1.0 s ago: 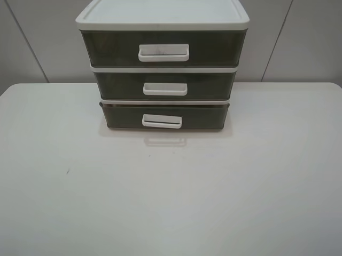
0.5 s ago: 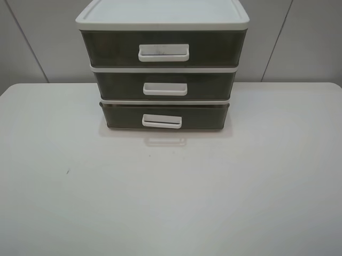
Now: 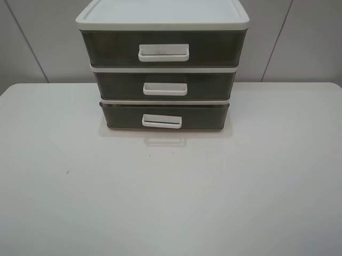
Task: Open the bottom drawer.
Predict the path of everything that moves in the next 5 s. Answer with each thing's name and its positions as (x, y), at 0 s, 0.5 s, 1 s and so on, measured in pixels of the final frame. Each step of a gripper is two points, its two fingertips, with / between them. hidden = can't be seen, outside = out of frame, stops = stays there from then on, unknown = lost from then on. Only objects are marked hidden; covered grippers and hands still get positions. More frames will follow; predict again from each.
translucent brown drawer with white handle: (165, 113) (165, 113) (165, 113) (165, 113) (165, 113) (165, 113) (165, 113) (165, 113) (164, 114) (164, 116) (165, 121)
black robot gripper: outside outside (219, 101)/(234, 77) (180, 141)/(186, 111) (163, 164)/(165, 131) (163, 156)/(164, 124) (160, 153)/(162, 121) (157, 153)/(161, 120) (158, 135)/(159, 124) (159, 132)/(160, 128) (162, 140)/(162, 136)

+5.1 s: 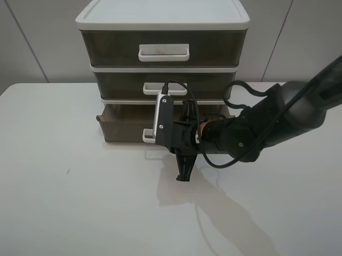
translucent brown drawer with white handle: (165, 122) (163, 128) (163, 132) (163, 137) stops
black robot gripper: (162, 142)/(162, 138) (160, 154)/(160, 150) (159, 163)/(159, 159) (160, 171)/(160, 167) (158, 183)/(159, 163) (171, 164)/(179, 137) (191, 131)/(206, 103) outside outside outside outside

